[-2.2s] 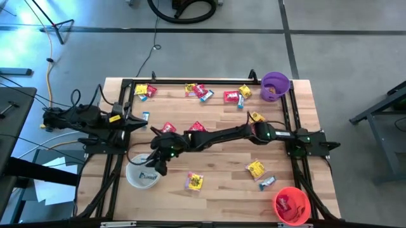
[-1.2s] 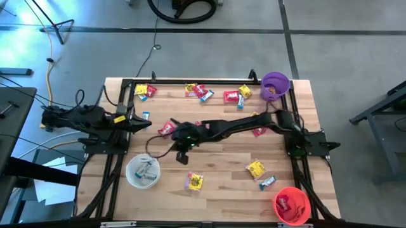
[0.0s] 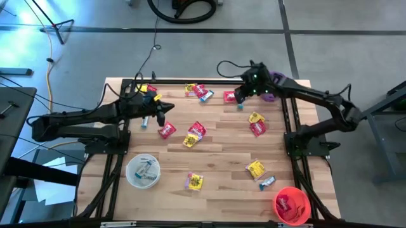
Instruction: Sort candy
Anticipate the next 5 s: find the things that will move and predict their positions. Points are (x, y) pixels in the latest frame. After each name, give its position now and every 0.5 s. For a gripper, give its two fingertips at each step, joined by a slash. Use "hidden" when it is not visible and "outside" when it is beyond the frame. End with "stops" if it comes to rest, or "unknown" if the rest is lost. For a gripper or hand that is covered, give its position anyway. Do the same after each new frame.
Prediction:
yellow candy packet: hidden (245, 91) (245, 91) (245, 91) (245, 92) (245, 92) (245, 92) hidden (274, 79) (273, 86) (272, 90)
robot's left gripper: (174, 105)/(174, 105) (172, 100)/(172, 100) stops
robot's right gripper: (235, 90)/(235, 90) (235, 88)/(241, 85) (241, 91)/(247, 88) (242, 91)/(246, 89) (239, 88)/(245, 85) (239, 93)/(245, 90) (240, 90)/(240, 90) (252, 76)/(252, 76) (274, 79)/(274, 79) (272, 82)/(272, 82) (268, 86)/(271, 85)

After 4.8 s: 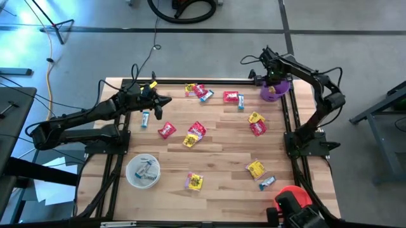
red candy packet: hidden hidden hidden (150, 91) hidden hidden hidden (198, 82) (202, 92) (209, 97) (212, 96)
robot's left gripper: (172, 99)/(172, 99) (172, 98)/(172, 98) (177, 95)/(177, 95) (158, 91)/(160, 93) (149, 91)/(153, 96) (151, 93)/(152, 94) (174, 89)/(174, 89) (197, 84)/(197, 84) (199, 96)/(199, 96) (205, 99)/(205, 99) (206, 99)/(206, 99)
robot's right gripper: (270, 85)/(270, 85) (268, 78)/(273, 77) (261, 76)/(261, 75) (256, 84)/(256, 84) (255, 84)/(255, 84) (254, 82)/(254, 82) (246, 87)/(246, 87) (233, 85)/(233, 85) (222, 90)/(223, 85) (217, 95)/(215, 88) (216, 93)/(216, 92)

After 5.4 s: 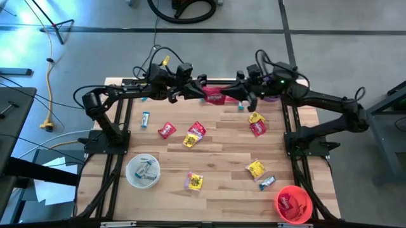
red candy packet: (214, 96) (246, 131) (278, 167) (282, 181) (286, 195) (289, 204) hidden (289, 205) stops
robot's left gripper: (207, 95)/(205, 96) (208, 84)/(205, 87) (209, 83)/(206, 85) (209, 83)/(207, 85) (209, 83)/(207, 85) (209, 83)/(207, 85) (209, 81)/(207, 83) (211, 83)/(211, 83) (204, 87)/(204, 87) (202, 95)/(202, 95) (200, 98)/(200, 98)
robot's right gripper: (222, 90)/(222, 90) (243, 119)/(243, 119) (275, 161)/(275, 161) (297, 179)/(297, 179) (297, 192)/(297, 192) (288, 201)/(288, 201) (289, 206)/(291, 198) (266, 148)/(267, 147) (253, 121)/(255, 120) (253, 114)/(260, 111) (255, 115)/(257, 114)

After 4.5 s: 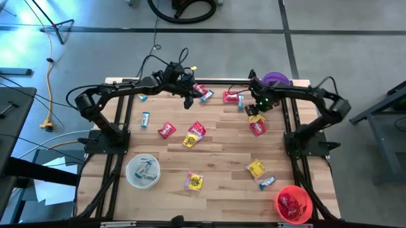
yellow candy packet: (256, 118) (255, 116) (255, 96) (270, 79) (272, 85) (272, 88) stops
robot's left gripper: (202, 95)/(202, 95) (200, 98)/(200, 98) (196, 90)/(196, 90) (195, 89)/(195, 89) (194, 90)/(194, 90) (189, 88)/(189, 88) (188, 91)/(190, 94) (186, 92)/(189, 95) (188, 91)/(188, 91) (189, 83)/(189, 83) (187, 91)/(191, 95)
robot's right gripper: (253, 114)/(260, 111) (255, 115)/(257, 114) (255, 92)/(255, 91) (278, 71)/(278, 71) (271, 83)/(272, 83) (271, 73)/(279, 72) (267, 60)/(277, 59) (263, 61)/(273, 59) (258, 66)/(267, 62) (232, 80)/(237, 72) (226, 83)/(230, 75)

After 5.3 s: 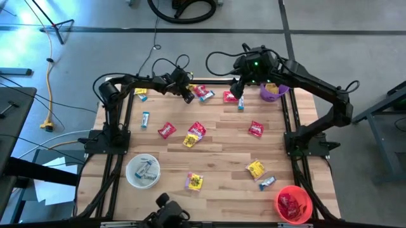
yellow candy packet: (191, 90) (191, 91) (191, 92) (190, 92) (190, 92) (190, 91) (198, 97) (204, 101) (205, 103) (217, 101) (243, 91)
robot's left gripper: (187, 90)/(190, 93) (189, 93)/(189, 93) (187, 89)/(187, 89) (187, 94)/(190, 98) (183, 92)/(186, 95) (189, 94)/(189, 94) (200, 96)/(200, 96) (202, 104)/(202, 104) (203, 104)/(203, 104) (206, 97)/(205, 98) (203, 78)/(202, 80)
robot's right gripper: (225, 82)/(230, 74) (225, 81)/(230, 73) (225, 82)/(230, 73) (225, 82)/(230, 73) (225, 82)/(230, 73) (225, 82)/(230, 74) (219, 95)/(221, 87) (211, 103)/(211, 94) (208, 107)/(208, 103) (210, 101)/(210, 101) (239, 81)/(239, 81)

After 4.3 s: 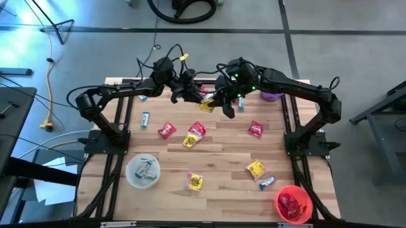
yellow candy packet: (206, 104) (233, 95) (259, 85) (273, 87) (273, 88) (273, 88) (273, 88) (273, 89) (273, 89) hidden (273, 89)
robot's left gripper: (205, 102)/(205, 102) (203, 82)/(202, 84) (204, 74)/(203, 76) (204, 77)/(204, 77) (204, 78)/(204, 78) (203, 78)/(203, 78) (198, 87)/(198, 87) (183, 92)/(183, 92) (173, 92)/(173, 92) (171, 93)/(171, 93) (173, 97)/(173, 97)
robot's right gripper: (208, 106)/(208, 104) (220, 91)/(220, 91) (266, 72)/(266, 72) (276, 84)/(276, 84) (274, 83)/(274, 83) (272, 81)/(279, 80) (242, 70)/(245, 70) (215, 81)/(219, 79) (211, 96)/(212, 90) (209, 99)/(210, 93) (210, 97)/(210, 95)

